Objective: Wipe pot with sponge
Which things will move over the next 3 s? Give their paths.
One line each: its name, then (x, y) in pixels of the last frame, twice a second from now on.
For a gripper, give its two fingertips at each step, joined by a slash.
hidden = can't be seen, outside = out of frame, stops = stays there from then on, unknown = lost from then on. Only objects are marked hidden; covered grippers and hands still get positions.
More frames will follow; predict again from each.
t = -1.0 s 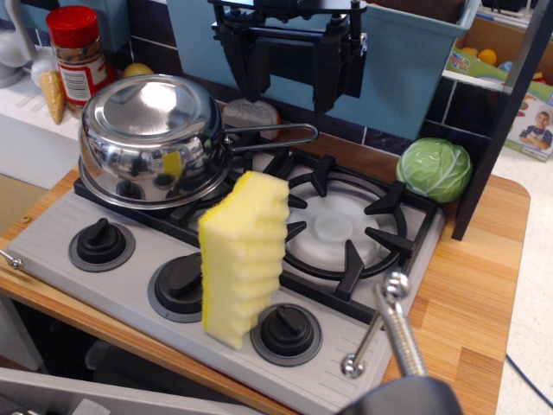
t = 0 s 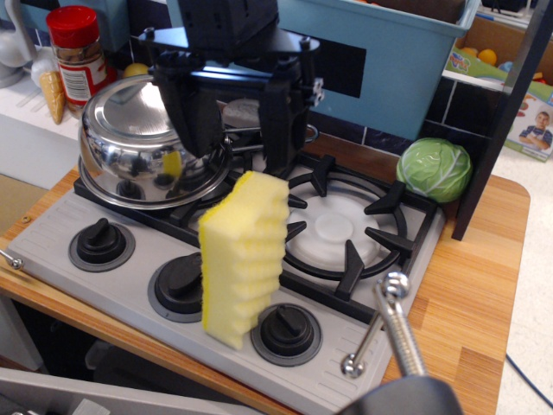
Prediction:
yellow sponge: (243, 258) (243, 258) (243, 258) (241, 258) (212, 140) (136, 49) (113, 48)
black robot gripper: (203, 154)/(278, 169) (197, 159)/(272, 181) (210, 223)/(283, 252) (222, 207)/(273, 229) (197, 73)/(232, 86) outside outside

